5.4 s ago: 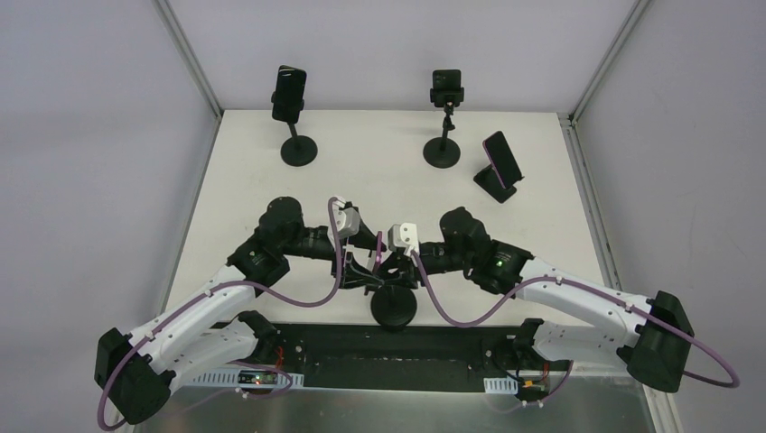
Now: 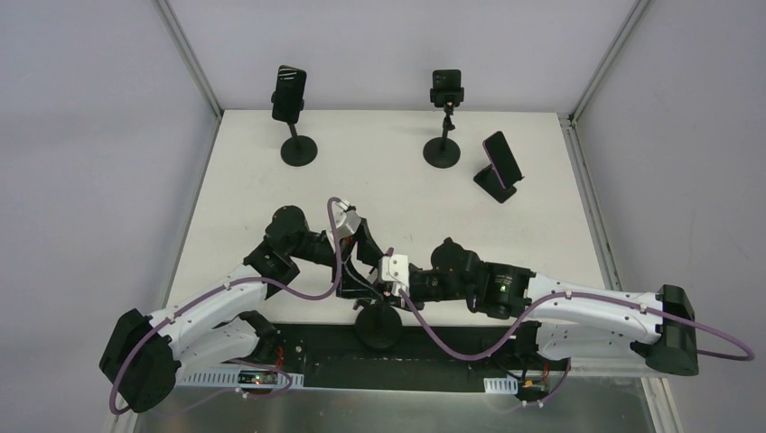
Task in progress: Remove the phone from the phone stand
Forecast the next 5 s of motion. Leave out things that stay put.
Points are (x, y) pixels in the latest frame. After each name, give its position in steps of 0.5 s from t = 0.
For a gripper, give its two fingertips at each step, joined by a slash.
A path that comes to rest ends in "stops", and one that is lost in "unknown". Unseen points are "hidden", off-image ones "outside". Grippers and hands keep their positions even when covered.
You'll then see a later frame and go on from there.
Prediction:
phone in purple case: (381, 268) (379, 272) (377, 276) (378, 267) (379, 257) (377, 244) (372, 230) (371, 231) (372, 233) stops
black round-base phone stand: (377, 317) (378, 319) (379, 320) (383, 311) (387, 299) (387, 287) (382, 275) stops
robot's left gripper: (393, 261)/(387, 286) (392, 265)/(384, 289) (391, 270)/(381, 294) (391, 271)/(380, 296) (391, 263)/(383, 289) (382, 233)/(387, 258) (374, 221)/(384, 245) (376, 218)/(386, 242) (377, 220)/(385, 246) (381, 227)/(384, 257) (382, 228)/(385, 258)
robot's right gripper: (374, 304)/(373, 293) (374, 306)/(373, 295) (374, 311)/(373, 300) (375, 311)/(375, 302) (378, 303)/(377, 294) (386, 268)/(386, 262) (382, 276)/(381, 259) (395, 281)/(393, 256) (393, 268)/(393, 245) (386, 260)/(384, 236) (380, 271)/(376, 246)

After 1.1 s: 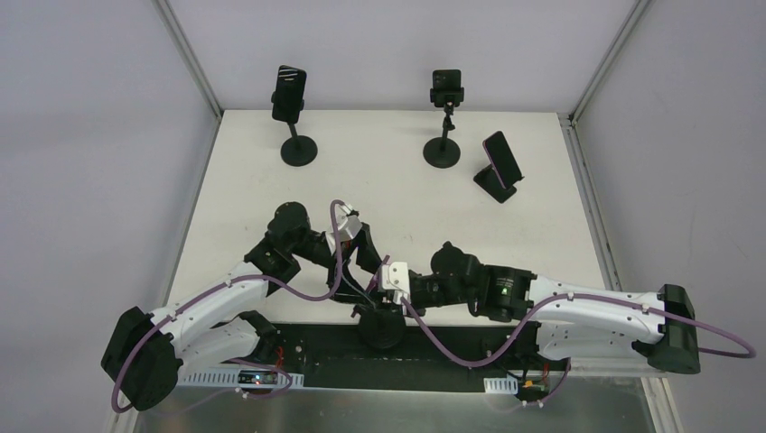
phone in purple case: (377, 276) (378, 266) (379, 255) (376, 242) (371, 229) (371, 231) (372, 233) (372, 236) (372, 238) stops
black round-base phone stand: (379, 321) (383, 309) (388, 297) (386, 285) (382, 274) (382, 276) (381, 277) (381, 279) stops
robot's left gripper: (391, 271)/(381, 296) (390, 271)/(380, 296) (391, 259)/(385, 285) (380, 227)/(387, 252) (374, 221)/(384, 244) (376, 218)/(386, 242) (377, 221)/(385, 248) (382, 228)/(385, 258) stops
robot's right gripper: (375, 312)/(374, 301) (376, 311)/(375, 302) (379, 299)/(379, 290) (384, 268)/(383, 263) (382, 277)/(381, 258) (397, 279)/(395, 254) (392, 268)/(392, 244) (386, 261)/(383, 237) (379, 270)/(376, 246) (377, 266)/(375, 249) (375, 262)/(374, 252)

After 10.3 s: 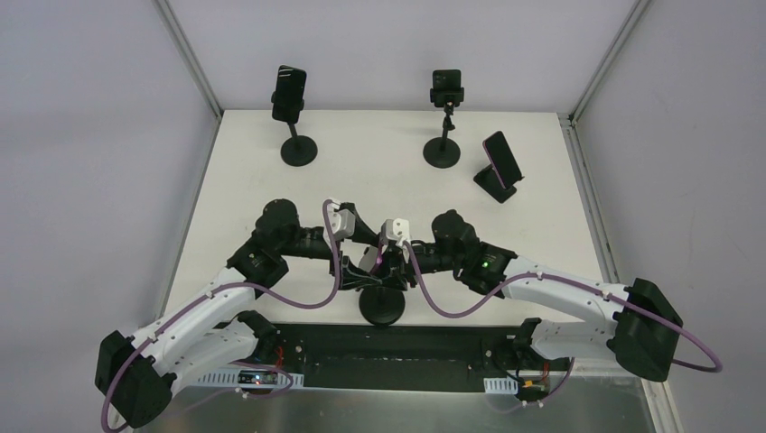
black round-base phone stand: (381, 295) (379, 296) (378, 297) (379, 297) (379, 297) (380, 297) (379, 299) (379, 303) (380, 307) (382, 311) (381, 296)
robot's left gripper: (384, 239)/(383, 275) (382, 240)/(381, 276) (382, 236)/(381, 274) (383, 237)/(382, 273) (384, 245)/(382, 272) (382, 242)/(381, 271) (381, 242)/(381, 270) (380, 247)/(378, 274) (381, 258)/(374, 285) (378, 264)/(369, 290) (373, 239)/(375, 266)
robot's right gripper: (368, 283)/(368, 273) (368, 284)/(368, 273) (368, 284)/(368, 273) (368, 284)/(368, 273) (369, 284)/(369, 273) (370, 282)/(369, 271) (369, 286)/(369, 275) (368, 293)/(368, 282) (374, 304)/(373, 293) (379, 305)/(378, 298) (380, 288)/(381, 270)

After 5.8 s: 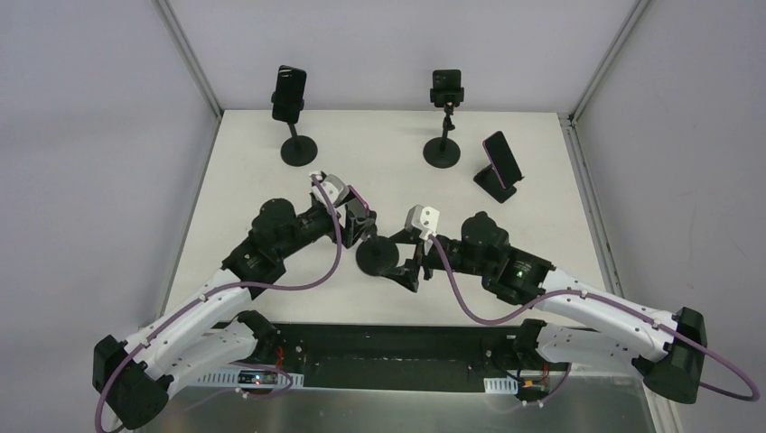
phone in purple case: (358, 208) (360, 207) (362, 206) (363, 208) (363, 212) (363, 216) (363, 216) (365, 216) (367, 215) (374, 221) (383, 230)
black round-base phone stand: (373, 246) (375, 245) (377, 244) (378, 245) (377, 246) (377, 247) (378, 248) (377, 248) (375, 249) (378, 253) (384, 259)
robot's left gripper: (353, 195)/(371, 215) (355, 194)/(377, 208) (355, 194)/(377, 208) (351, 196)/(381, 215) (355, 200)/(382, 222) (352, 198)/(379, 223) (341, 192)/(368, 222) (316, 188)/(348, 215) (309, 189)/(343, 213) (309, 191)/(342, 215) (312, 196)/(345, 220)
robot's right gripper: (379, 272)/(388, 240) (380, 266)/(392, 236) (382, 262)/(395, 234) (383, 263)/(396, 236) (383, 260)/(398, 234) (383, 259)/(398, 233) (373, 250)/(393, 227) (364, 232)/(386, 210) (361, 227)/(373, 210) (375, 235)/(377, 220) (389, 252)/(381, 227)

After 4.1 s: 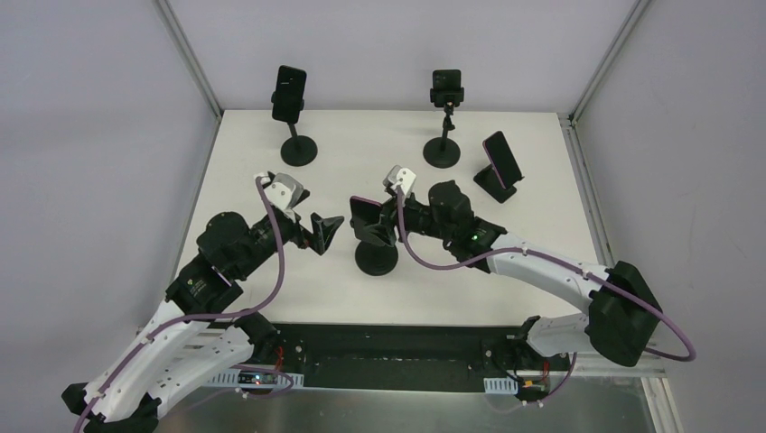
phone in purple case: (367, 215) (377, 224) (385, 233) (386, 234) (387, 234) (389, 232) (391, 231) (391, 232) (391, 233) (391, 233) hidden
black round-base phone stand: (375, 249) (380, 255) (386, 261) (389, 262) stops
robot's left gripper: (309, 189)/(343, 214) (310, 193)/(343, 217) (314, 197)/(346, 220) (317, 197)/(349, 221) (319, 198)/(351, 221) (293, 192)/(330, 202) (284, 194)/(320, 197) (285, 201)/(321, 204) stops
robot's right gripper: (364, 227)/(373, 212) (379, 238)/(378, 223) (393, 257)/(383, 230) (393, 259)/(389, 227) (395, 251)/(398, 217) (400, 237)/(415, 209) (411, 208)/(435, 198) (392, 183)/(432, 187) (376, 200)/(419, 201) (366, 208)/(409, 206) (367, 215)/(410, 212)

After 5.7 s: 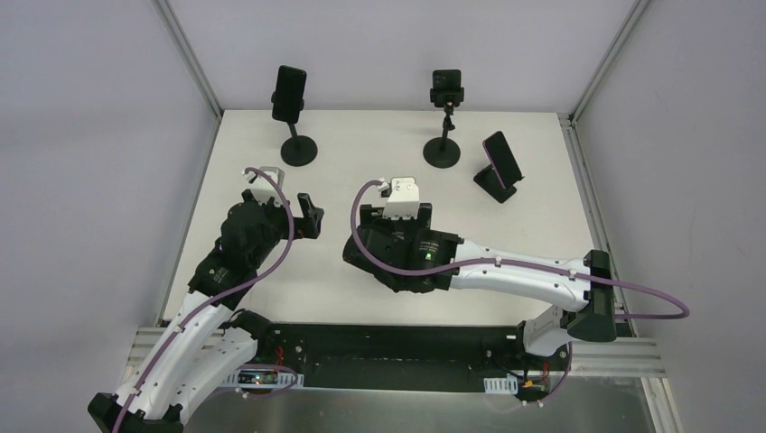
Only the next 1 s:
robot's left gripper: (286, 204)/(322, 208) (287, 205)/(323, 209) (308, 212)/(339, 225)
robot's right gripper: (374, 222)/(410, 220) (372, 228)/(405, 222) (370, 247)/(393, 228)

